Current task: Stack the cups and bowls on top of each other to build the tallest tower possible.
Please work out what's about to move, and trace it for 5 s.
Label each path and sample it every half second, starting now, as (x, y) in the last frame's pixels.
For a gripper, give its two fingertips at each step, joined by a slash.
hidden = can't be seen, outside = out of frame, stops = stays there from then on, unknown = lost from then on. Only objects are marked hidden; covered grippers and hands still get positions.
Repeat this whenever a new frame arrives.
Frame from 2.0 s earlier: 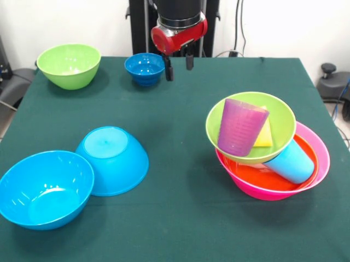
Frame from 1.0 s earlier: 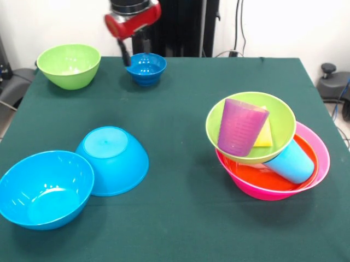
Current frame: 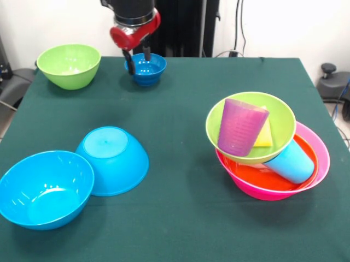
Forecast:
gripper: (150, 61)/(139, 71) (159, 62)/(149, 73) (161, 66)/(151, 76) (159, 69)/(150, 80) (157, 70)/(147, 81) (141, 70)/(131, 80) (125, 69)/(114, 78) (134, 70)/(124, 80) (144, 72)/(135, 82) (138, 70)/(129, 80) (144, 75)/(135, 85)

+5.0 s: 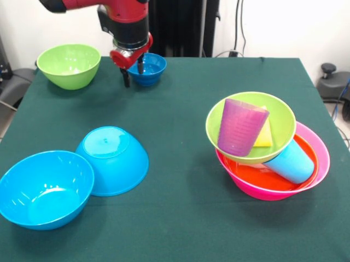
small dark blue bowl: (145, 69) (145, 66) (147, 66) (144, 65) (138, 63) (127, 58) (122, 55) (122, 55) (124, 54) (128, 54) (143, 44)
gripper: (141, 74)/(132, 84) (150, 77)/(142, 87) (144, 76)/(135, 85) (133, 70)/(123, 79) (129, 63)/(119, 72) (120, 52)/(109, 60) (111, 48)/(100, 56) (116, 55)/(106, 62) (120, 63)/(116, 66) (124, 65)/(124, 65) (131, 55)/(131, 55)

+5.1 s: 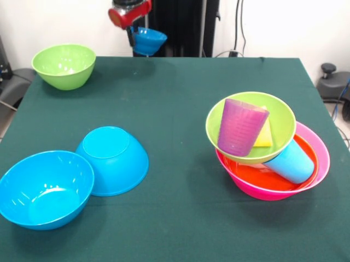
small dark blue bowl: (148, 41) (153, 33) (165, 34) (191, 43) (209, 54) (209, 64) (236, 72) (266, 86) (268, 100) (264, 106) (253, 102)
purple cup: (241, 127) (241, 127) (241, 127) (241, 127) (241, 127) (241, 127) (241, 127) (239, 125) (227, 120) (179, 150) (137, 214)
yellow cup: (250, 129) (250, 129) (250, 129) (250, 129) (250, 129) (250, 129) (250, 129) (250, 130) (248, 136) stops
gripper: (136, 47)/(136, 47) (138, 33)/(138, 33) (147, 32)/(147, 32) (183, 43)/(183, 43) (199, 52)/(199, 52) (187, 62)/(187, 62) (219, 69)/(219, 69) (253, 84)/(253, 84) (254, 100)/(254, 100) (244, 106)/(244, 106) (252, 101)/(230, 105)

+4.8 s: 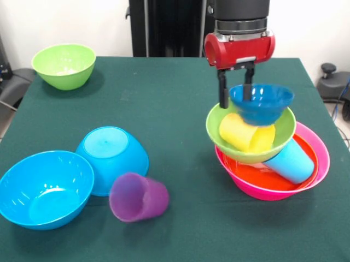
small dark blue bowl: (261, 104) (241, 100) stops
purple cup: (138, 197) (136, 239) (121, 232) (106, 226) (98, 221) stops
gripper: (243, 105)/(237, 106) (254, 88)/(232, 92) (242, 72)/(216, 75) (191, 60)/(163, 63) (126, 73)/(99, 75) (110, 82)/(84, 87) (111, 98)/(85, 108) (105, 119)/(79, 134) (92, 138)/(67, 155) (82, 155)/(58, 172) (90, 148)/(70, 166)

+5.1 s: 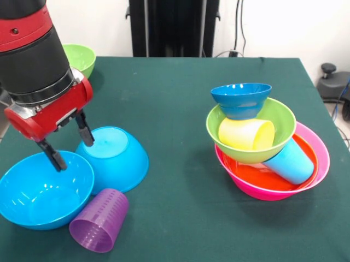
large light blue bowl: (45, 190) (45, 190) (45, 190) (45, 190) (45, 190) (45, 190) (45, 190) (45, 181) (44, 181) (44, 186) (44, 186)
gripper: (91, 146)/(70, 164) (85, 142)/(65, 159) (69, 142)/(49, 158) (62, 142)/(44, 158) (54, 142)/(41, 159) (58, 147)/(48, 164) (68, 155)/(59, 172) (86, 160)/(79, 177) (82, 158)/(74, 174) (64, 146)/(54, 162) (59, 143)/(49, 160)

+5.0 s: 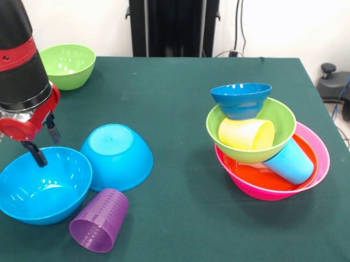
large light blue bowl: (44, 186) (44, 186) (44, 185) (44, 185) (44, 185) (44, 181) (42, 166) (31, 176) (10, 186) (1, 179) (0, 169)
large light blue bowl: (116, 159) (116, 159) (116, 159) (116, 159) (116, 159) (117, 159) (123, 158) stops
gripper: (59, 143)/(49, 160) (59, 140)/(50, 157) (61, 132)/(52, 148) (60, 136)/(51, 151) (62, 138)/(54, 154) (65, 143)/(57, 158) (76, 155)/(67, 170) (61, 168)/(51, 182) (50, 178)/(38, 185) (37, 165)/(32, 167) (36, 152)/(34, 153)

